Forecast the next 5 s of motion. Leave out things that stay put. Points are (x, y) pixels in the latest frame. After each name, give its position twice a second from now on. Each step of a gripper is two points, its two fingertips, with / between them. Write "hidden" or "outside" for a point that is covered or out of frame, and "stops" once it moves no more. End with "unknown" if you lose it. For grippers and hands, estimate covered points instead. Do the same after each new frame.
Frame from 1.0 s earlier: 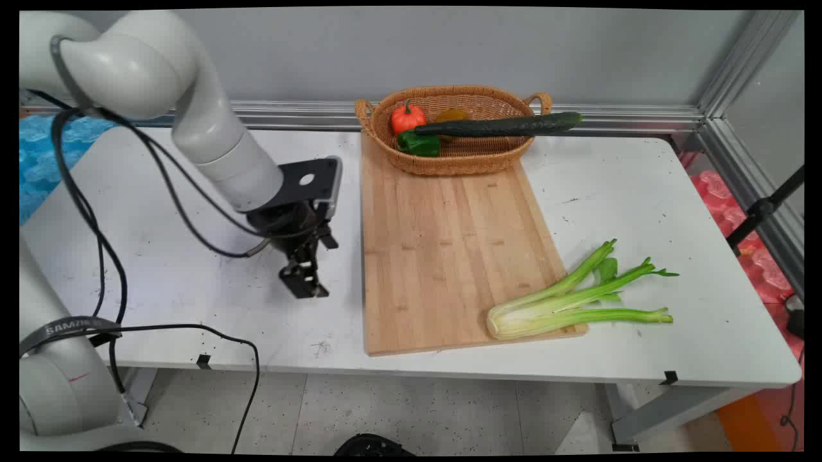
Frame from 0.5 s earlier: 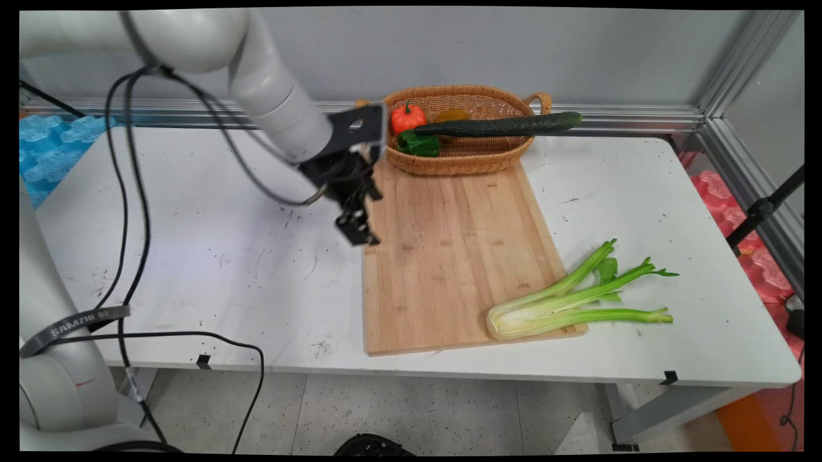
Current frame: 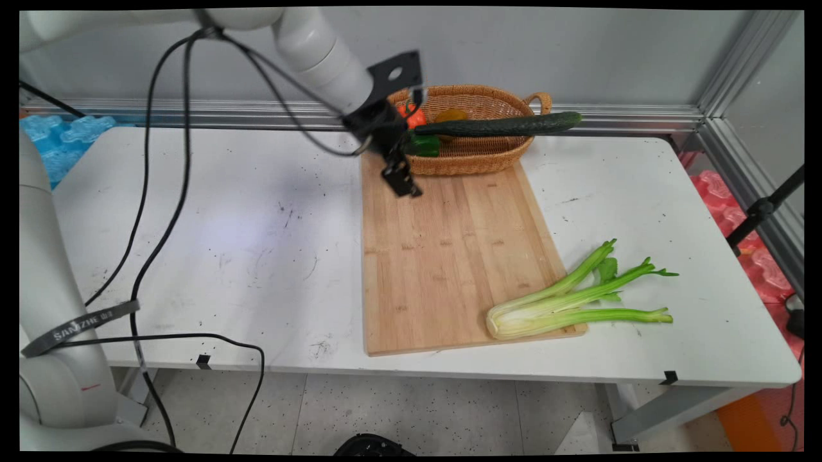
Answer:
dark green cucumber: (500, 126) (500, 126) (500, 126) (500, 126) (500, 126) (501, 125) (502, 124) (511, 122) (528, 107) (540, 123) (552, 140)
robot gripper: (415, 196)/(412, 182) (451, 146)/(451, 131) (480, 126)/(479, 112) (492, 127)/(492, 112) (495, 134)/(494, 116) (498, 136)/(496, 119) (501, 137)/(498, 122) (505, 132)/(502, 118) (524, 117)/(523, 103) (536, 135)/(535, 120) (548, 153)/(547, 137)

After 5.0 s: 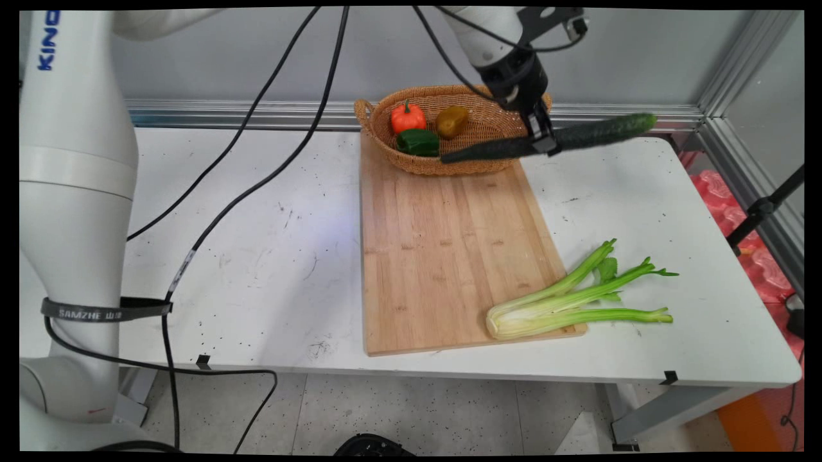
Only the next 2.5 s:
dark green cucumber: (552, 140) (527, 178) (498, 213) (492, 232) (485, 252) (480, 264)
robot gripper: (548, 153)/(547, 137) (529, 191)/(527, 176) (503, 226)/(501, 210) (498, 245)/(496, 229) (493, 263)/(490, 248) (489, 276)/(487, 261)

